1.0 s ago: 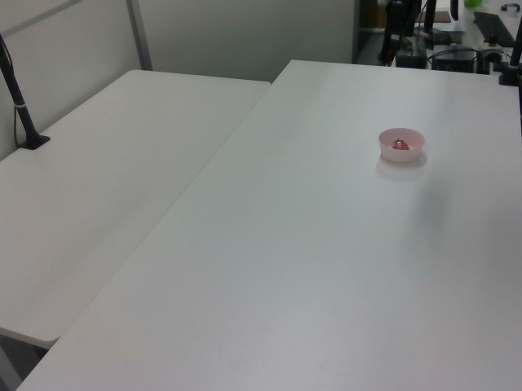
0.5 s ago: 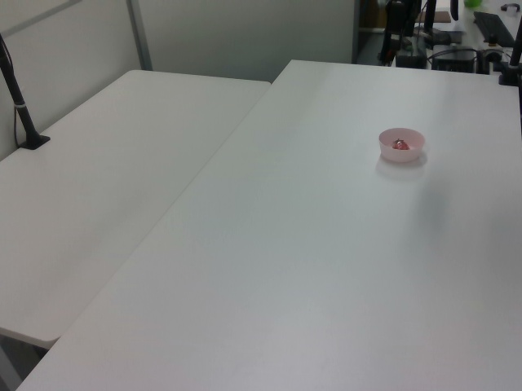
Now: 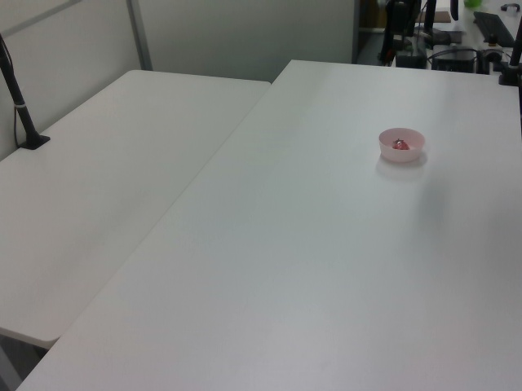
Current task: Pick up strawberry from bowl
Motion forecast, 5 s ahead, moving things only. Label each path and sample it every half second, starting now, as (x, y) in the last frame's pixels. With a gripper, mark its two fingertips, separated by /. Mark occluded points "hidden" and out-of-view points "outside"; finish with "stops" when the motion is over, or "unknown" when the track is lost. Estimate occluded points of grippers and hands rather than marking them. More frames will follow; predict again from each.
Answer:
red strawberry: (400, 147) (400, 147) (400, 147) (400, 147) (400, 147) (401, 147) (403, 147) (401, 137) (388, 98) (370, 106) (365, 112)
gripper: (409, 37)/(399, 51) (428, 58)/(424, 74) (416, 107)/(408, 120) (412, 125)/(403, 138) (412, 135)/(403, 146) (407, 142)/(397, 153) (409, 148)/(403, 155) (405, 136)/(398, 143) (392, 95)/(386, 101) (375, 106)/(369, 112) (374, 105)/(365, 114)

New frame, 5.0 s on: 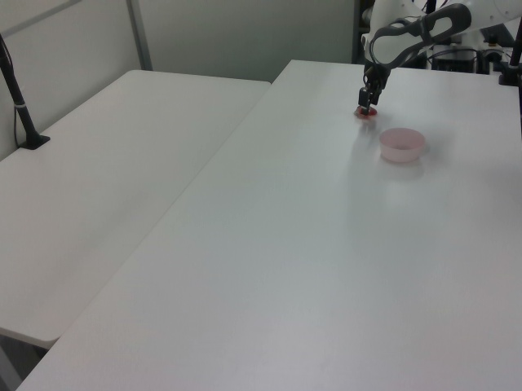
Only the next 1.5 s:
gripper: (374, 105)/(365, 114) (378, 82)/(363, 95) (407, 42)/(387, 54) (401, 50)/(387, 65)

